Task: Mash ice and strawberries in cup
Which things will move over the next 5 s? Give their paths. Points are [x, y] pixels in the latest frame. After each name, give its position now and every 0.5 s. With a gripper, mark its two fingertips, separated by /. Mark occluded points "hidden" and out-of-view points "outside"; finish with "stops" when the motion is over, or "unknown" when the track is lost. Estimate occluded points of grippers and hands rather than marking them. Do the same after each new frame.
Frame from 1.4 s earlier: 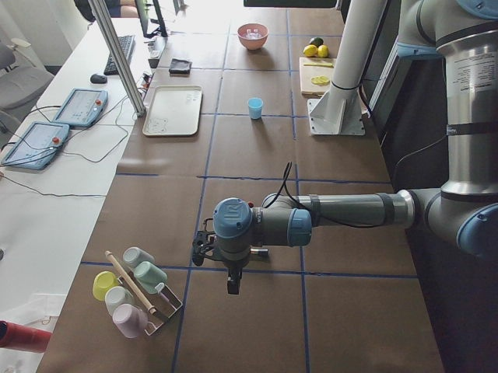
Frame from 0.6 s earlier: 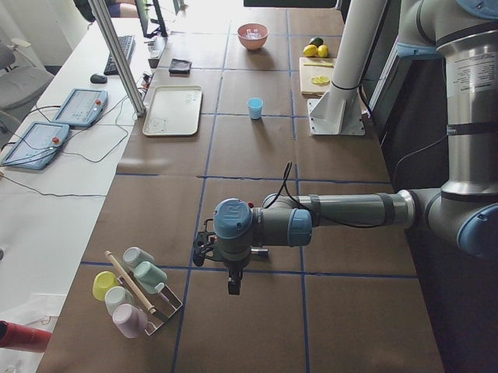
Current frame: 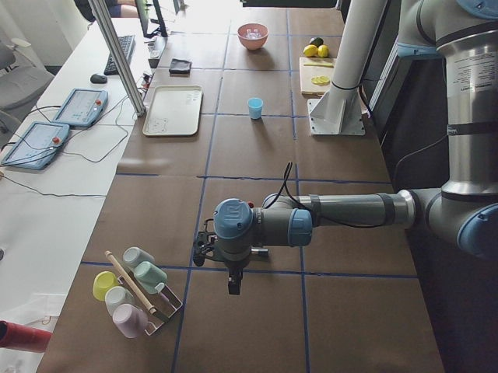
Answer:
clear ice cube: [254, 34] [254, 34] [254, 34] [254, 34] [254, 34] [254, 34] [254, 34] [254, 34] [251, 32] [249, 28] [245, 40]
robot's right gripper: [242, 5]/outside [243, 21]/[241, 16] [248, 30]/[246, 24] [253, 33]/[250, 28] [253, 34]/[251, 30] [253, 35]/[252, 30] [254, 36]/[252, 32] [254, 36]/[252, 33] [253, 35]/[252, 33] [248, 27]/[248, 26] [239, 32]/[239, 30]

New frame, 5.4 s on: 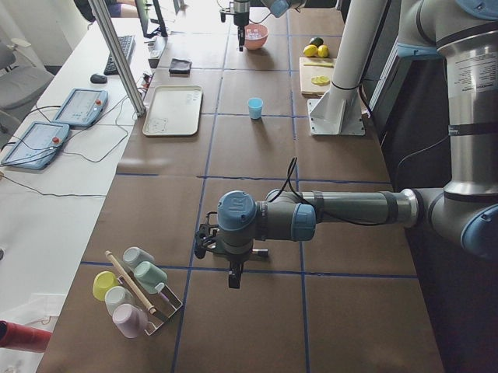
robot's right gripper: [240, 50]/[239, 48] [244, 78]/[244, 76] [250, 95]/[250, 92] [254, 101]/[254, 98] [254, 104]/[255, 94] [245, 89]/[245, 77] [241, 54]/[238, 44] [248, 34]/[243, 26] [255, 30]/[250, 22] stops

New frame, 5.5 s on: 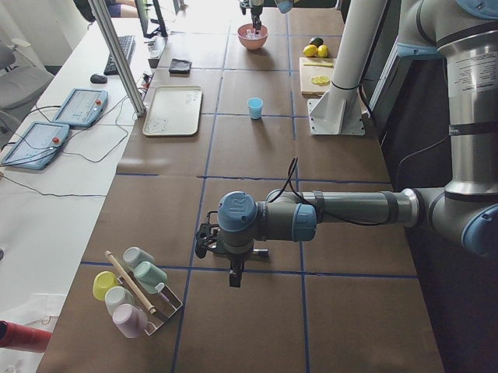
clear ice cube: [258, 33] [258, 33] [258, 33] [258, 33] [250, 39] [243, 45] [241, 60] [247, 85] [255, 99] hidden hidden
robot's right gripper: [256, 32]/[253, 26] [256, 32]/[254, 27] [257, 32]/[256, 30] [257, 32]/[256, 29] [251, 27]/[250, 25] [240, 35]/[239, 33] [240, 60]/[239, 58] [246, 87]/[246, 84] [254, 100]/[254, 97] [256, 103]/[256, 97] [252, 101]/[252, 89]

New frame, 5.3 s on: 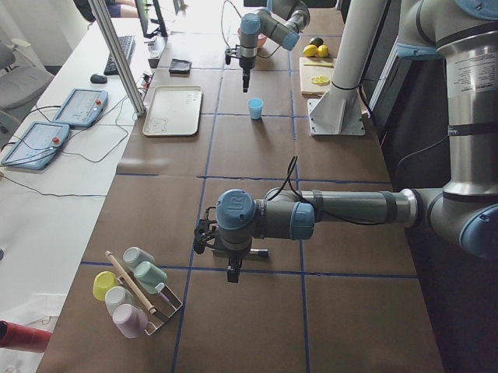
clear ice cube: hidden hidden [251, 32] [251, 32] [251, 32] [251, 32] [251, 32] [247, 35] [242, 39] [239, 46] [246, 70]
robot's right gripper: [244, 92]/[244, 81] [234, 62]/[232, 52] [239, 35]/[235, 26] [248, 31]/[243, 23] [251, 32]/[247, 23] [251, 33]/[248, 25] [250, 32]/[249, 27] [250, 31]/[249, 29] [243, 28]/[242, 26] [238, 48]/[238, 46] [246, 75]/[246, 73]

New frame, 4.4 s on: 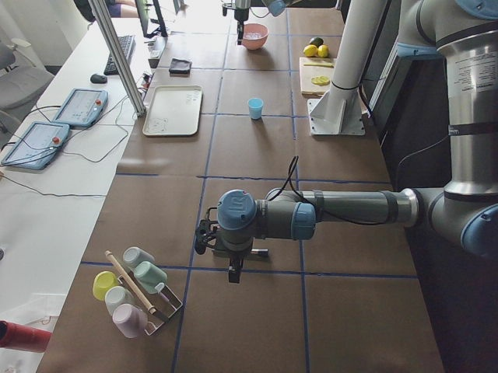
clear ice cube: [238, 43] [245, 66] [252, 88] [256, 96] hidden hidden hidden hidden hidden hidden hidden
robot's left gripper: [237, 276]/[241, 247] [237, 276]/[241, 247] [238, 277]/[242, 248] [238, 277]/[242, 248] [238, 277]/[242, 248] [237, 276]/[242, 247] [236, 277]/[240, 248] [224, 269]/[230, 241] [209, 258]/[217, 230] [208, 230]/[217, 205] [228, 211]/[232, 189]
robot's right gripper: [238, 44]/[237, 42] [244, 72]/[245, 70] [252, 91]/[252, 88] [256, 97]/[257, 95] [256, 101]/[257, 94] [250, 96]/[251, 85] [230, 66]/[229, 56] [228, 30]/[223, 22] [243, 4]/outside outside outside

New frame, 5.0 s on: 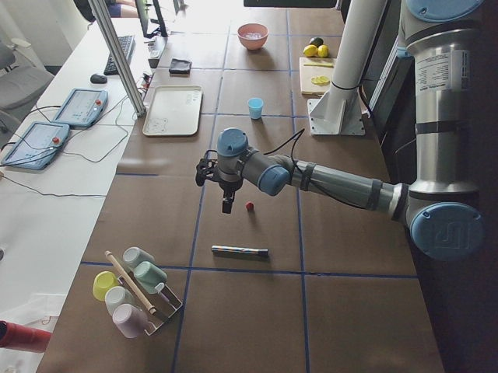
red strawberry: [250, 206] [250, 206] [250, 206] [250, 206] [250, 206] [250, 206] [245, 188] [237, 164] [230, 140] hidden hidden
robot's left gripper: [227, 211]/[231, 189] [237, 210]/[240, 190] [245, 215]/[248, 196] [249, 215]/[251, 197] [247, 213]/[249, 198] [247, 212]/[248, 203] [247, 208]/[248, 201] [241, 187]/[242, 181] [229, 147]/[229, 142] [238, 109]/[238, 104] [249, 99]/[248, 95]

